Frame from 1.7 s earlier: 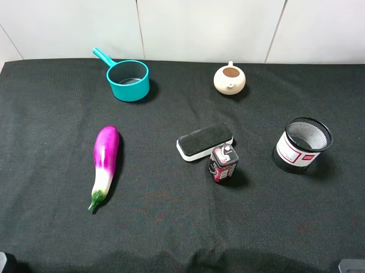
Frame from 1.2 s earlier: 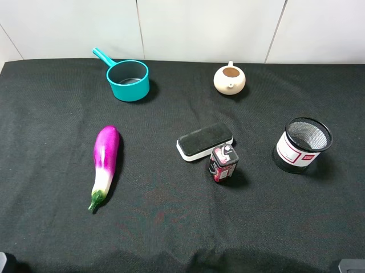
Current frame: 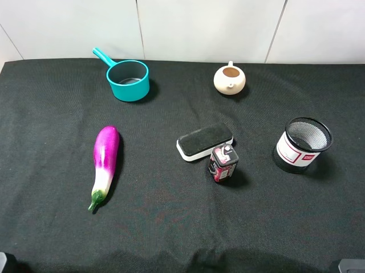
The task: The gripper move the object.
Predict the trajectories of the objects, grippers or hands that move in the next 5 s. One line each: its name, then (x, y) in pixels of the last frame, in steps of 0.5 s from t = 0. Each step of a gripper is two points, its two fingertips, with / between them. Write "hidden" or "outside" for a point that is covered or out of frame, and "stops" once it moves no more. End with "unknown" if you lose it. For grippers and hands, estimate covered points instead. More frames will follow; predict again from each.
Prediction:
black robot gripper: outside outside (311, 134)/(319, 122) (279, 137)/(292, 120) (254, 148)/(268, 122) (232, 164)/(244, 132) (220, 174)/(231, 139) (217, 181)/(226, 143) (217, 187)/(225, 146) (217, 192)/(224, 150) (218, 187)/(224, 154)

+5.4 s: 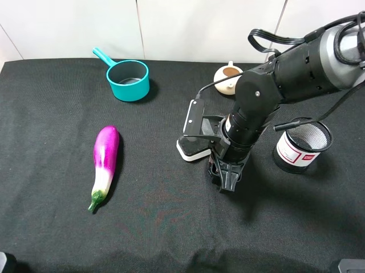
small black and red tin: (223, 163) (225, 162) (227, 159) (231, 143) (233, 126) (237, 106) (250, 86) (258, 73) (260, 64) (263, 57) (267, 61)
black robot gripper: (220, 180)/(224, 159) (221, 179)/(226, 158) (224, 176)/(228, 155) (225, 160)/(232, 140) (225, 142)/(234, 123) (226, 119)/(242, 104) (235, 93)/(258, 87) (243, 79)/(266, 76) (246, 69)/(268, 68) (249, 61)/(270, 62) (254, 65)/(274, 65)

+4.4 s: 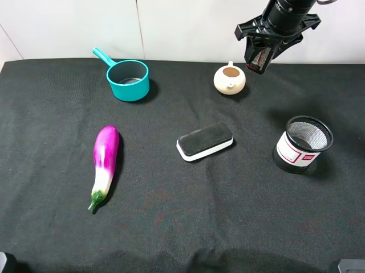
small black and red tin: (262, 56) (266, 60) (270, 64) (273, 68) (270, 71) (269, 73) stops
black robot gripper: (248, 60)/(269, 61) (253, 64)/(273, 65) (258, 68)/(277, 69) (261, 72)/(279, 72) (259, 75)/(276, 76) (257, 77)/(275, 78) (254, 77)/(281, 76) (252, 75)/(284, 73) (255, 68)/(288, 65) (262, 59)/(298, 56) (275, 49)/(316, 46)

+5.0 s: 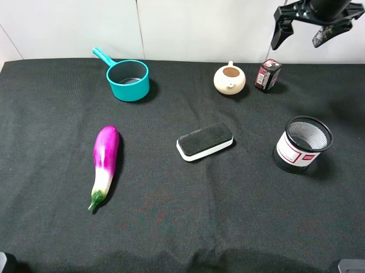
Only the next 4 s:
black robot gripper: (273, 48)/(315, 46) (293, 51)/(331, 49) (313, 54)/(348, 52) (333, 57)/(364, 56) outside outside outside outside outside

